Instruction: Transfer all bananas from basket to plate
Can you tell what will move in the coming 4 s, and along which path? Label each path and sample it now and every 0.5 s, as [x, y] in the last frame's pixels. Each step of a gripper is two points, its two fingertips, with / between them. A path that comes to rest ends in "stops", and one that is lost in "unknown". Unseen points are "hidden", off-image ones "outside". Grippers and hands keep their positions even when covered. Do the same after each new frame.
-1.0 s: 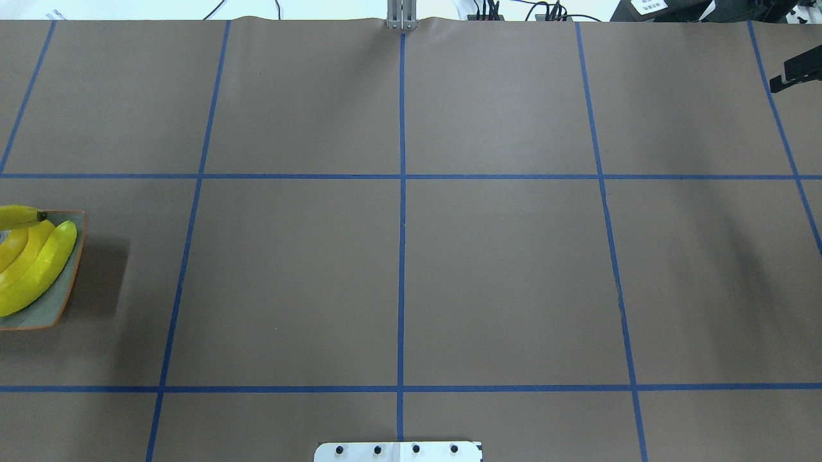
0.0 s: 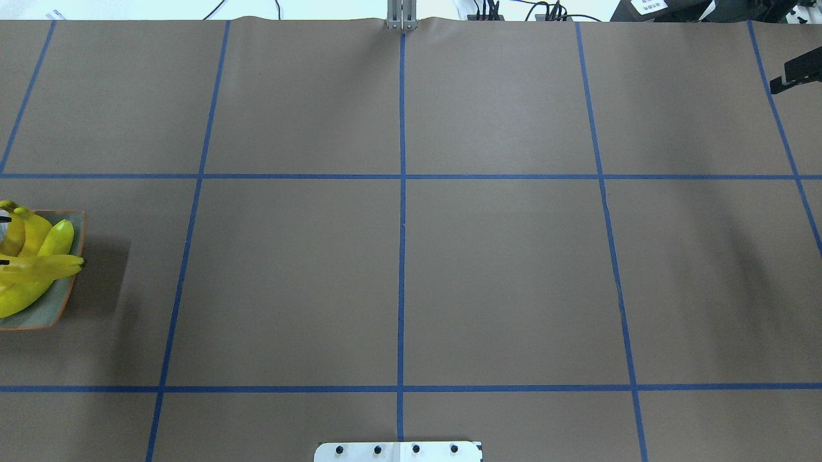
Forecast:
robot's left gripper: [6, 223]/[4, 262] [9, 209]/[6, 261] outside outside outside outside outside outside outside
robot's right gripper: [770, 90]/[817, 93] [771, 91]/[818, 94] [778, 97]/outside [788, 106]/outside [804, 125]/outside outside outside outside outside

